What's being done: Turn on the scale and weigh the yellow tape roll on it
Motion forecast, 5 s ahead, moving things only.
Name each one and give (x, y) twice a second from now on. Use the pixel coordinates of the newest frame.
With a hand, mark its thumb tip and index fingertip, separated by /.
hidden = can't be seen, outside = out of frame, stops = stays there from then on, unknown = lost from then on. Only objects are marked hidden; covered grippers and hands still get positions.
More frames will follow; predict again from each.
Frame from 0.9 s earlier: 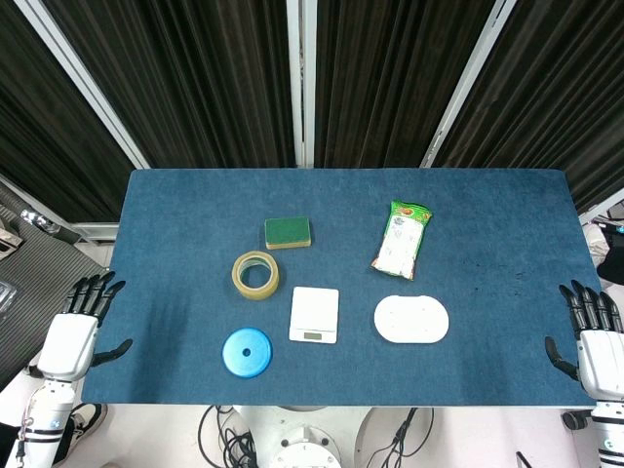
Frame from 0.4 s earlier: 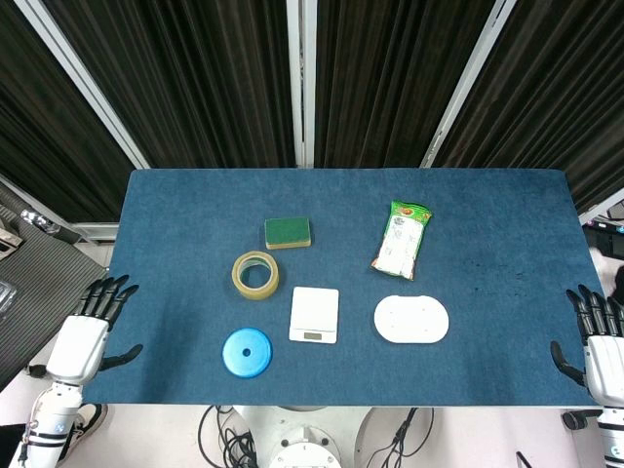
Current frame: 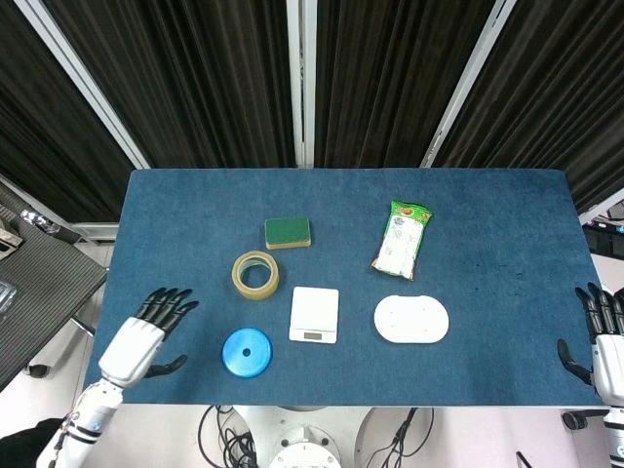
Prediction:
left robot hand: (185, 357)/(197, 303) (256, 385)/(281, 334) (278, 378)/(304, 339) (284, 370)/(311, 336) (280, 363)/(306, 330) (277, 361)/(303, 328) (279, 361)/(303, 329) (281, 356)/(304, 321) (277, 324)/(293, 273) (274, 301)/(284, 241) (266, 299)/(275, 241)

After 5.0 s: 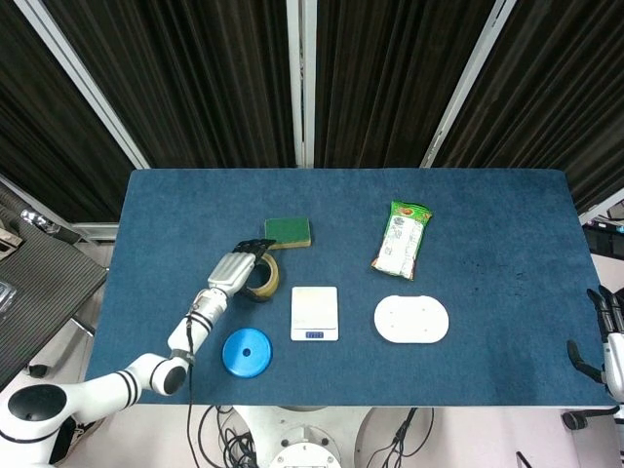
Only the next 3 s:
yellow tape roll: (255, 275) (268, 280) (310, 294) (323, 310) (319, 304) (317, 300) (316, 298)
left robot hand: (266, 299)/(275, 241) (271, 304)/(286, 245) (315, 325)/(334, 258) (328, 339)/(348, 279) (324, 331)/(342, 272) (322, 330)/(342, 273) (255, 312)/(266, 251)

